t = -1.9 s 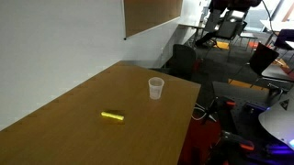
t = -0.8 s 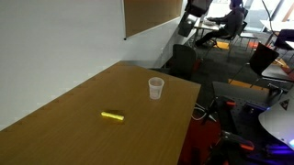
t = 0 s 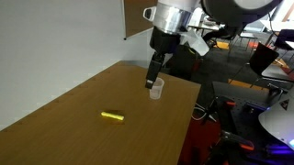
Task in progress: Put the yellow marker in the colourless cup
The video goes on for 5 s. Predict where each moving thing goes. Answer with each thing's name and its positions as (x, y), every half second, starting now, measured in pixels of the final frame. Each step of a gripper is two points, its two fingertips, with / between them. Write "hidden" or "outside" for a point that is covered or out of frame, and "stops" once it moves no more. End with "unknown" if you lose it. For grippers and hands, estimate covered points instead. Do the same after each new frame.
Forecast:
yellow marker: (113, 116) (113, 116) (113, 116) (113, 116) (113, 116) (113, 116) (113, 116) (113, 116) (112, 115) (111, 113) (116, 105)
gripper: (153, 73)/(148, 86) (146, 84)/(141, 97) (145, 83)/(140, 96) (133, 83)/(126, 95) (123, 91)/(117, 103) (118, 100)/(112, 113) (115, 106)/(109, 119) (113, 109)/(108, 121) (110, 114)/(108, 118) (108, 116)/(106, 118) (113, 104)/(111, 106)

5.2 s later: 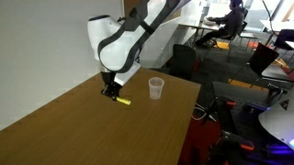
yellow marker: (120, 99) (124, 87) (128, 77) (137, 70) hidden hidden hidden hidden (157, 72) hidden hidden
gripper: (117, 98)/(115, 100) (123, 84)/(120, 85) (127, 73)/(124, 74) (137, 65)/(134, 66) (146, 60)/(143, 60) (146, 61)/(143, 61) (154, 59)/(151, 59) (158, 64)/(155, 63) (162, 65)/(159, 64) (161, 67)/(158, 67) (158, 72)/(156, 72)

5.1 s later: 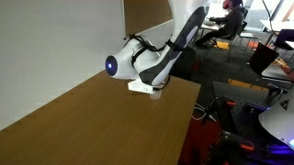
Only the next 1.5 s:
gripper: (158, 73)/(155, 73) (160, 71)/(151, 70) (162, 59)/(146, 58) (156, 52)/(140, 54)

